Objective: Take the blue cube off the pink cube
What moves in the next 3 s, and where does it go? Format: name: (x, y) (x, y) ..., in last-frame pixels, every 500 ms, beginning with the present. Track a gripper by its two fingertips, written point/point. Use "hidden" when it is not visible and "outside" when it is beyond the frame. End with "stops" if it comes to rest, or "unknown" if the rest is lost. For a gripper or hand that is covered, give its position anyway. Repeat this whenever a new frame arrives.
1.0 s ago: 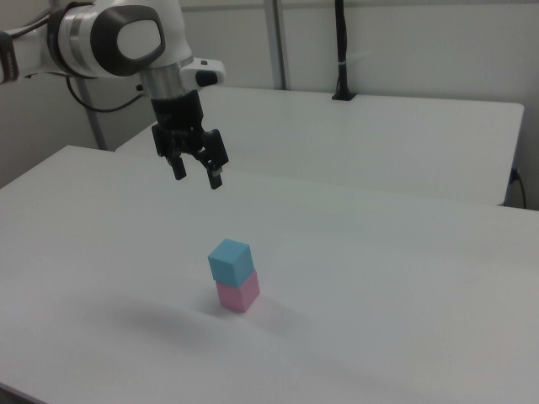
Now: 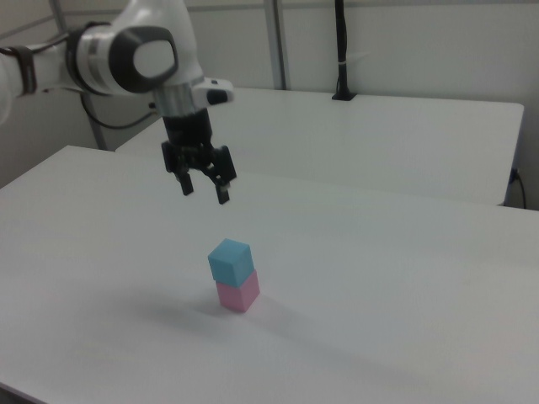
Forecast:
blue cube: (231, 262) (233, 263) (235, 263) (240, 255) (247, 245) (253, 235) (254, 233)
gripper: (225, 203)/(193, 195) (243, 246)/(209, 240) (248, 267)/(218, 263) (247, 227)/(225, 223) (266, 229)/(246, 227) (264, 237)/(245, 235) (270, 214)/(238, 210)

